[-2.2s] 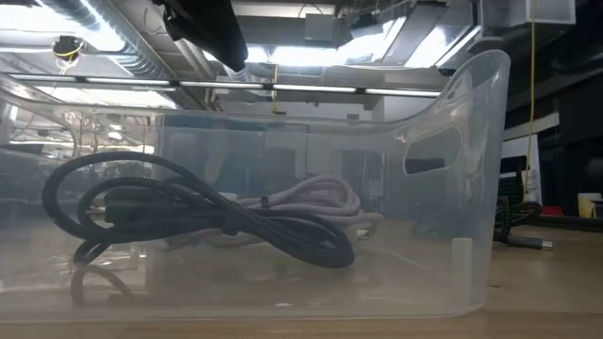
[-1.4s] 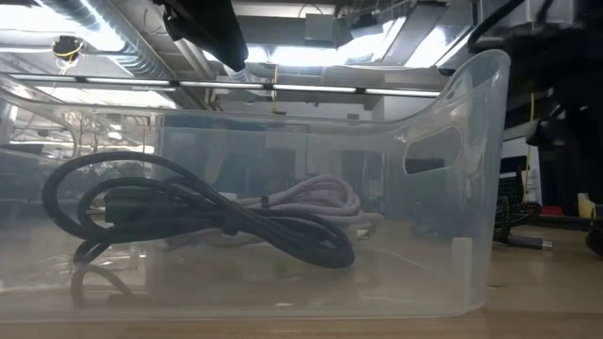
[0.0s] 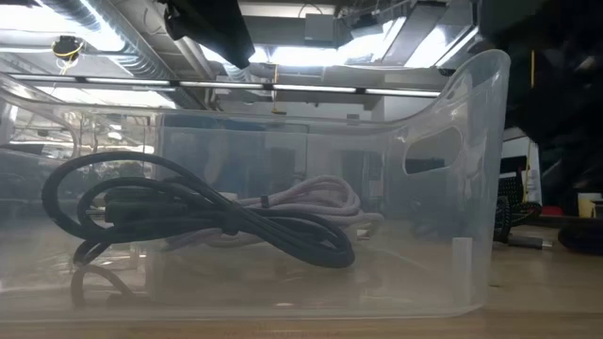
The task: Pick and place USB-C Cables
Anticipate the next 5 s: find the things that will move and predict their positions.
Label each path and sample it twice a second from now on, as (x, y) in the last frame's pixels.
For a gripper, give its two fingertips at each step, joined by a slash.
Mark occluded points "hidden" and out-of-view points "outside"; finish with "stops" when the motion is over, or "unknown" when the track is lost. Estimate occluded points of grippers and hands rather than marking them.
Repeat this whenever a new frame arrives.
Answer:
black bundled cable: (586, 236) (565, 232) (560, 228) stops
robot's left gripper: (248, 67)/(252, 59) (249, 71)/(254, 64) (251, 87)/(256, 82) (251, 87)/(256, 82) (251, 86)/(256, 81) (251, 86)/(256, 81) (254, 86)/(254, 83) (255, 86)/(254, 85) stops
robot's right gripper: outside (561, 256)/(546, 253) (542, 183)/(531, 179) (596, 215)/(585, 207) (578, 199)/(567, 195) (549, 179)/(538, 176) (590, 179)/(580, 177) outside (563, 154)/(562, 150) (542, 112)/(545, 114) (550, 165)/(551, 168)

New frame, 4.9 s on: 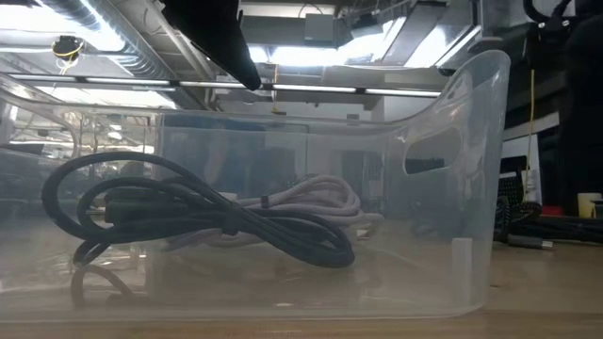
robot's left gripper: (258, 89)/(258, 88) (258, 89)/(258, 88) (258, 89)/(258, 88) (258, 88)/(258, 87) (258, 89)/(258, 88) (258, 89)/(258, 87) (258, 88)/(258, 87) (258, 89)/(258, 88) (258, 88)/(258, 87) (258, 88)/(258, 87) (215, 105)/(209, 109)
robot's right gripper: (552, 166)/(554, 168) (550, 165)/(552, 168) (535, 159)/(537, 162) (535, 159)/(538, 162) (536, 159)/(539, 162) (559, 172)/(565, 175) (558, 184)/(564, 187) (554, 182)/(561, 185) (563, 206)/(567, 206) (558, 229)/(562, 226) (537, 241)/(541, 237)

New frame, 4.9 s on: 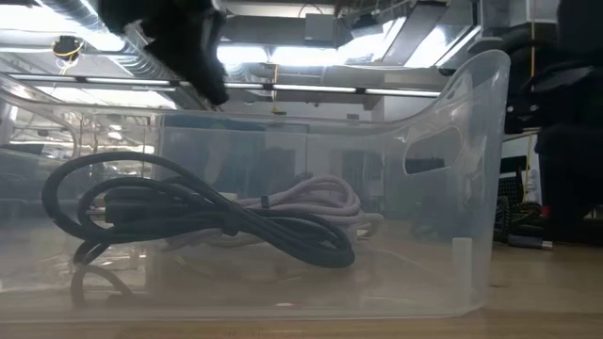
black bundled cable: (560, 228) (556, 228) (501, 165) (428, 75) (348, 66) (273, 209) stops
robot's left gripper: (228, 100)/(224, 104) (169, 87)/(163, 92) (176, 60)/(173, 62) (140, 96)/(138, 100) (145, 95)/(145, 99) (147, 95)/(147, 98) (150, 95)/(150, 97) (159, 92)/(160, 94) stops
robot's right gripper: (541, 241)/(544, 237) (525, 236)/(527, 235) (489, 203)/(489, 203) (414, 56)/(413, 56) outside (288, 8)/(282, 34) (415, 95)/(418, 95) (448, 137)/(454, 135) (402, 185)/(407, 186) (407, 210)/(411, 209) (400, 218)/(404, 218)

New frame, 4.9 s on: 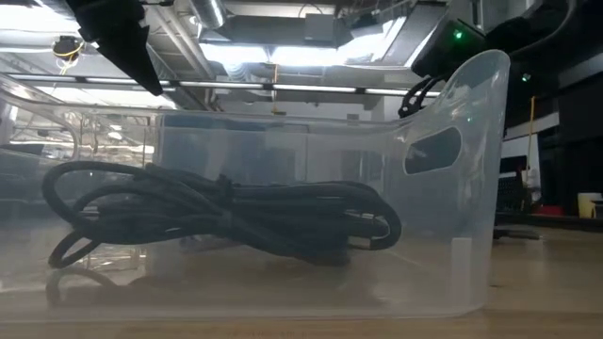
dark braided cable: (471, 216) (475, 213) (400, 127) (375, 72) (340, 63) (289, 121) (258, 155) stops
robot's left gripper: (160, 92)/(161, 93) (160, 92)/(162, 93) (161, 92)/(162, 93) (162, 91)/(163, 92) (162, 91)/(164, 92) (162, 91)/(164, 92) (150, 98)/(150, 98) (150, 90)/(148, 90) (165, 79)/(160, 73) (176, 78)/(171, 69) (171, 102)/(167, 95)
robot's right gripper: (397, 216)/(402, 217) (401, 215)/(401, 215) (353, 128)/(354, 128) outside outside (223, 1)/(221, 18) outside outside outside outside outside

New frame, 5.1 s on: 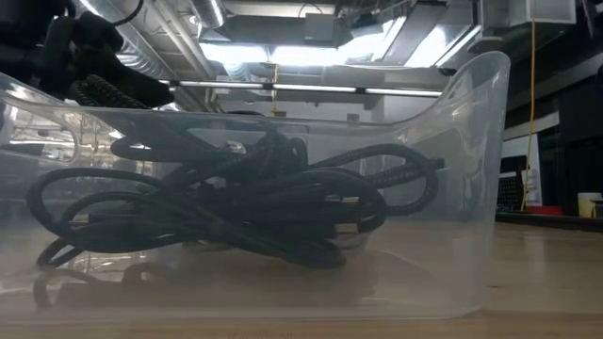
robot's right gripper: outside outside outside (597, 46)/(572, 55) (548, 73)/(531, 80) (542, 76)/(526, 82) (542, 76)/(526, 83) (543, 84)/(527, 90) stops

